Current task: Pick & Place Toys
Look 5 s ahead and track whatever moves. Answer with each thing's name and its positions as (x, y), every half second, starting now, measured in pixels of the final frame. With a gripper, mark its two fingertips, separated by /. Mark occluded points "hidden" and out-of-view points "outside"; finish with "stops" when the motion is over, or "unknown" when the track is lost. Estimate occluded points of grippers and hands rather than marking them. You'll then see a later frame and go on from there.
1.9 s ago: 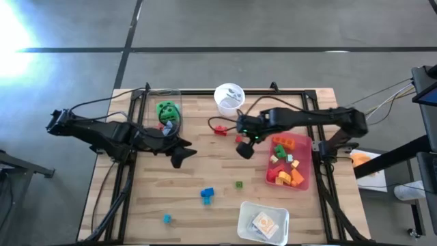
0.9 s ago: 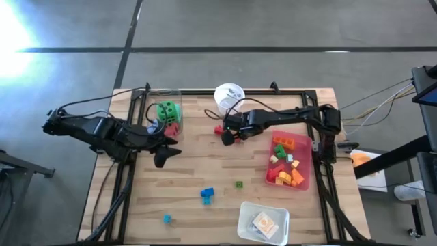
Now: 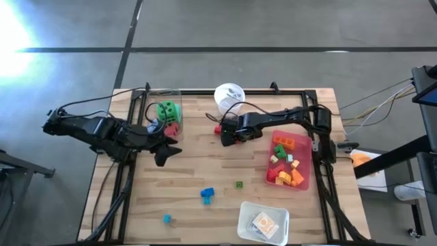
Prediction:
robot's right gripper: (234, 141)/(243, 138) (237, 141)/(240, 140) (237, 138)/(240, 136) (262, 141)/(265, 139) (287, 148)/(291, 147) (296, 154)/(300, 153) (296, 155)/(299, 154) (295, 158)/(298, 157) (293, 158)/(297, 157) (293, 158)/(296, 158) (290, 159)/(299, 157)

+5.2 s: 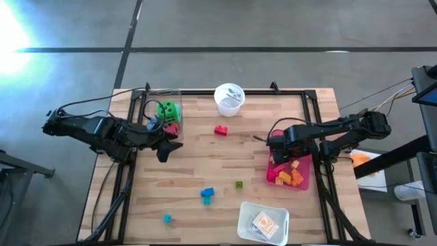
robot's right gripper: (289, 160)/(300, 157) (284, 159)/(296, 153) (254, 159)/(262, 149) (245, 185)/(246, 171) (238, 188)/(239, 174) (239, 193)/(239, 180) (239, 192)/(239, 178) (241, 188)/(241, 181) (241, 187)/(241, 182) (246, 182)/(246, 177) (271, 165)/(274, 160)

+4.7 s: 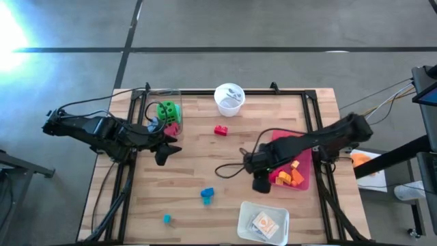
robot's left gripper: (178, 141)/(182, 149) (177, 141)/(182, 149) (177, 141)/(182, 149) (177, 141)/(182, 149) (177, 141)/(182, 149) (177, 141)/(182, 149) (178, 141)/(182, 149) (178, 141)/(182, 149) (177, 141)/(182, 149) (176, 148)/(180, 156) (168, 181)/(167, 193)
robot's right gripper: (256, 178)/(257, 172) (282, 160)/(287, 157) (289, 156)/(294, 154) (283, 164)/(288, 161) (280, 165)/(284, 163) (278, 166)/(283, 164) (277, 169)/(282, 166) (276, 169)/(283, 166) (273, 171)/(286, 165) (276, 169)/(289, 162) (268, 164)/(281, 158)

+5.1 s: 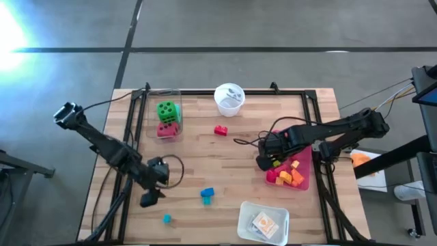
small teal block: (167, 219) (167, 219) hidden hidden hidden hidden hidden (168, 210) (179, 188) (192, 173) (202, 162)
robot's left gripper: (166, 184)/(165, 197) (162, 210)/(159, 223) (164, 213)/(161, 226) (166, 213)/(164, 225) (168, 213)/(166, 226) (169, 213)/(168, 224) (169, 215)/(169, 222) (171, 208)/(171, 216) (182, 186)/(183, 191) (199, 169)/(199, 172) (205, 160)/(204, 163)
robot's right gripper: (266, 164)/(279, 158) (263, 168)/(275, 160) (262, 172)/(274, 163) (261, 170)/(273, 161) (260, 170)/(271, 162) (259, 169)/(271, 161) (259, 169)/(271, 161) (251, 174)/(260, 163) (236, 180)/(238, 164) (229, 179)/(229, 158) (206, 177)/(209, 155)

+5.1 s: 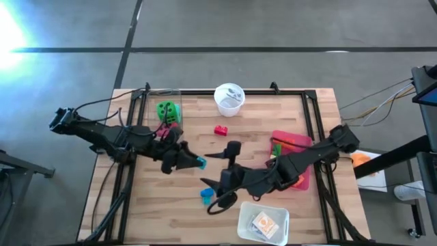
robot's left gripper: (204, 162)/(203, 164) (204, 163)/(202, 166) (203, 165)/(201, 167) (204, 165)/(200, 169) (205, 163)/(198, 171) (204, 163)/(200, 174) (201, 166)/(199, 178) (199, 173)/(196, 185) (200, 169)/(197, 181) stops
robot's right gripper: (203, 178)/(206, 156) (193, 183)/(196, 160) (194, 174)/(196, 162) (195, 168)/(196, 163) (201, 172)/(201, 166) (222, 184)/(222, 179) (255, 176)/(255, 171) (280, 156)/(283, 154) (287, 157)/(290, 156) stops

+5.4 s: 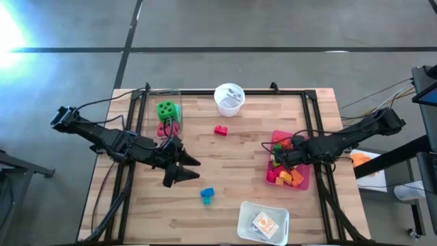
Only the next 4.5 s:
robot's left gripper: (201, 165)/(200, 177) (201, 164)/(200, 176) (201, 164)/(200, 176) (201, 164)/(200, 176) (200, 164)/(200, 176) (205, 175)/(206, 190) (204, 182)/(205, 199) (203, 183)/(207, 199) (206, 180)/(210, 196) (208, 180)/(211, 196)
robot's right gripper: (288, 158)/(291, 158) (289, 159)/(292, 159) (289, 159)/(292, 159) (287, 160)/(295, 160) (284, 161)/(296, 160) (278, 162)/(291, 160) (271, 161)/(282, 158) (269, 160)/(280, 157) stops

